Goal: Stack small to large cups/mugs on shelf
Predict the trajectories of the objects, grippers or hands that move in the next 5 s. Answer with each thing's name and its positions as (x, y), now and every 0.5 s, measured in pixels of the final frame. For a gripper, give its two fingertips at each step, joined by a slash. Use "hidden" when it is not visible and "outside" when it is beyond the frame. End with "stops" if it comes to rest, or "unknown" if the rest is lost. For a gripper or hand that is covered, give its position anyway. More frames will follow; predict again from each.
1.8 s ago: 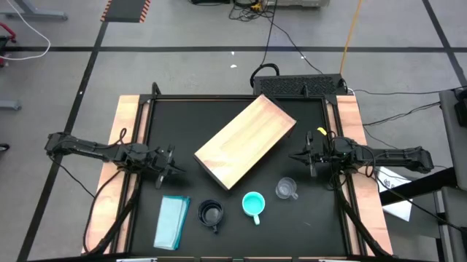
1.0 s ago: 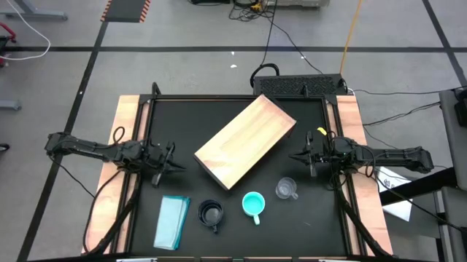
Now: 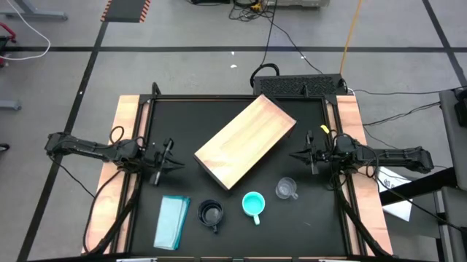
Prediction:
left gripper: (185, 164)/(185, 167) (183, 167)/(183, 168) (181, 169)/(181, 170) (180, 170)/(180, 172) (181, 169)/(181, 171) (182, 169)/(182, 171) (183, 172)/(183, 173) (184, 174)/(184, 176) (185, 173)/(185, 174) (182, 171)/(182, 173) (180, 169)/(180, 170)
right gripper: (289, 154)/(289, 155) (291, 155)/(291, 156) (293, 156)/(293, 158) (293, 159)/(293, 160) (289, 166)/(290, 167) (286, 172)/(287, 174) (287, 174)/(288, 176) (291, 172)/(291, 174) stops

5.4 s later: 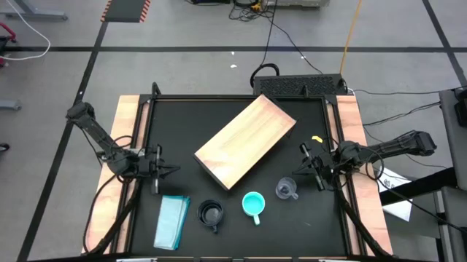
left gripper: (180, 167)/(180, 168) (179, 174)/(179, 175) (184, 184)/(184, 185) (197, 195)/(197, 197) (202, 198)/(202, 199) (208, 200)/(207, 201) (210, 201)/(209, 202) (208, 202)/(207, 204) (208, 207)/(207, 209) stops

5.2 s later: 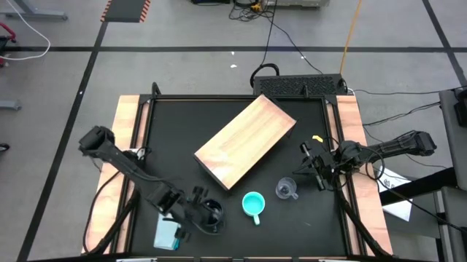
left gripper: (209, 210)/(209, 212) (206, 211)/(206, 212) (205, 210)/(203, 214) stops

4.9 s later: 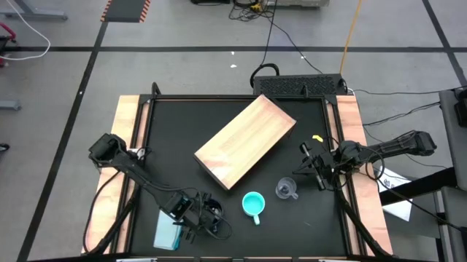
dark blue mug: (211, 214) (209, 210) (209, 207) (208, 206) (207, 204) (207, 204) (207, 203) (207, 198) (207, 197) (206, 190) (203, 181)
left gripper: (208, 207)/(202, 218) (206, 210)/(204, 215) (205, 212)/(204, 214) (205, 210)/(203, 213) (204, 208)/(202, 210) (203, 209)/(202, 211) (203, 207)/(202, 209) (203, 203)/(202, 205) (204, 202)/(202, 205) (202, 195)/(201, 197) (200, 186)/(199, 189)

